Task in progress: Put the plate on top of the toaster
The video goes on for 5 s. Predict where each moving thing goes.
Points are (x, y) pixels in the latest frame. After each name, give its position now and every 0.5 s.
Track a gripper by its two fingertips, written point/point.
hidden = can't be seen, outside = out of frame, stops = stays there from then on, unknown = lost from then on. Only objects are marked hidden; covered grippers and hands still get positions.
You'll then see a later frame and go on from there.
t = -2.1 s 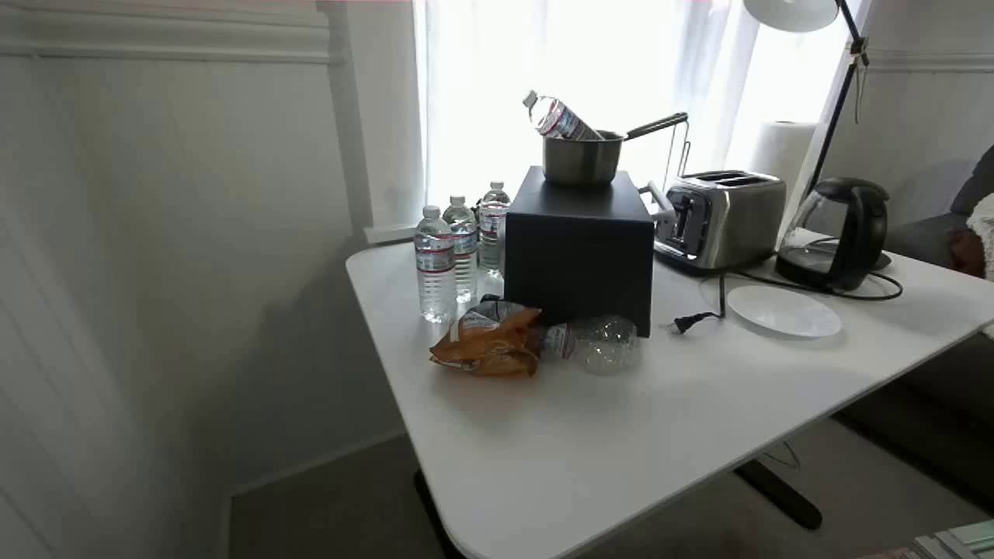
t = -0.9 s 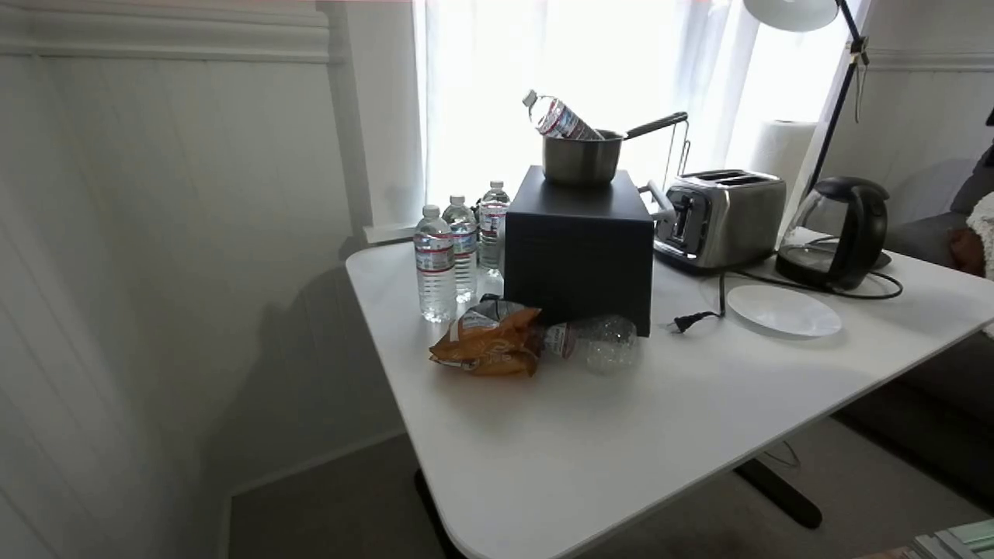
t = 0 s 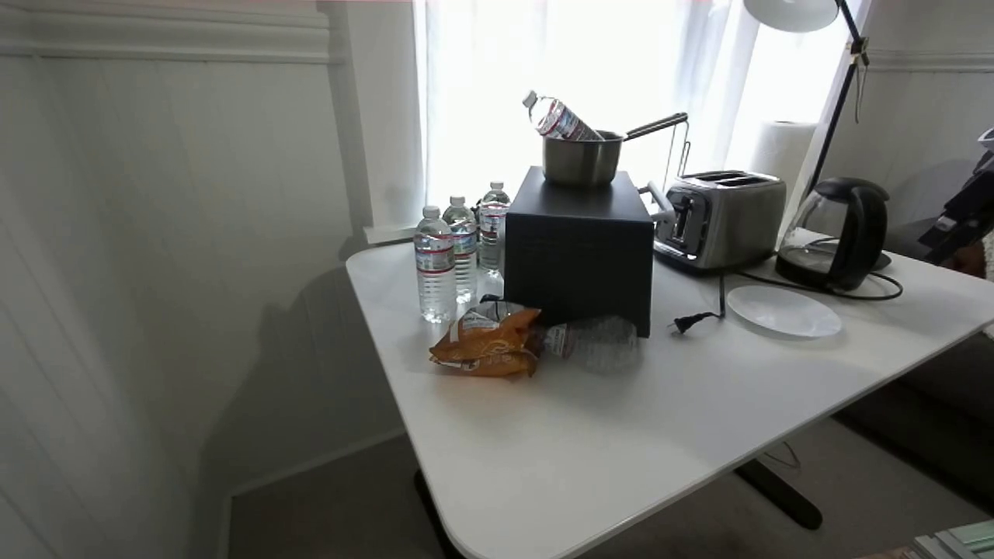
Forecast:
gripper: (932, 266)/(927, 250) (927, 271)/(922, 255) (910, 289)/(904, 267) (893, 327)/(880, 300) (878, 344)/(864, 314) (872, 343)/(860, 309) (854, 332)/(841, 296) (829, 325)/(818, 293) (817, 325)/(809, 303) (815, 322)/(809, 303) (813, 314)/(810, 296)

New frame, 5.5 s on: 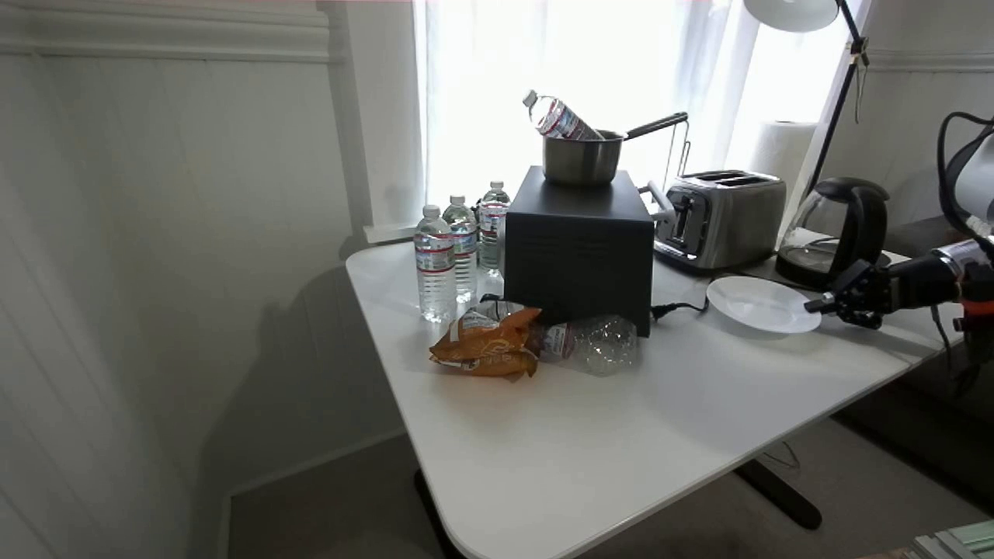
white plate: (764, 304) (771, 313) (824, 319) (842, 247) (835, 166) (809, 131) (789, 135) (769, 138) (752, 148) (734, 157) (723, 165)
gripper: (809, 317)/(809, 315) (816, 324)/(816, 322) (872, 330)/(872, 329) (889, 256)/(889, 254) (886, 175)/(886, 172) (851, 139)/(851, 136) (810, 136)/(809, 134) (803, 146)/(802, 144) (795, 153)/(794, 151) (773, 163)/(772, 161) (759, 171)/(758, 169)

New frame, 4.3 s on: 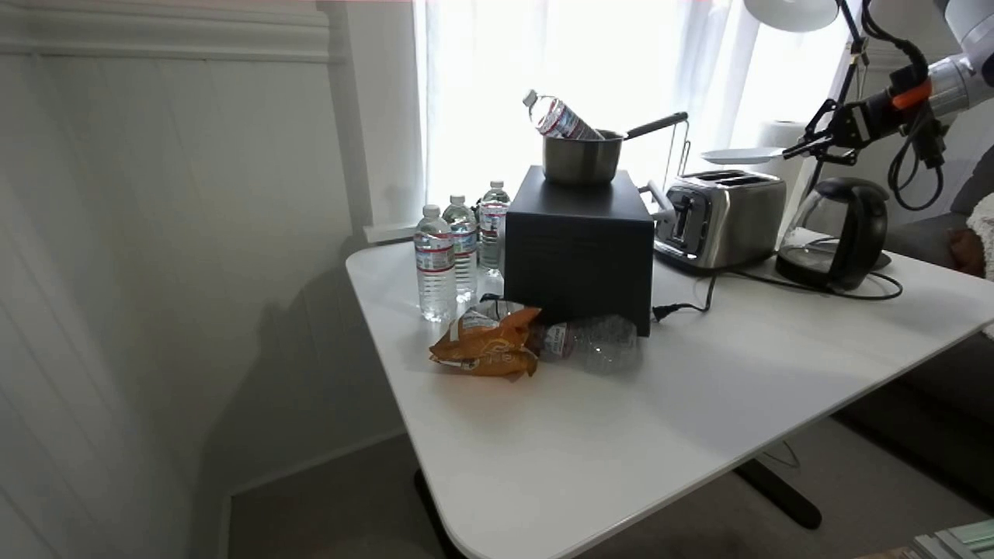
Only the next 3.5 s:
white plate: (744, 155) (727, 161) (720, 167) stops
gripper: (783, 161)/(783, 159) (764, 165)/(764, 163) (754, 171)/(753, 169) (757, 180)/(750, 163) (766, 184)/(753, 152) (796, 183)/(777, 146) (825, 176)/(796, 142) (865, 120)/(822, 96)

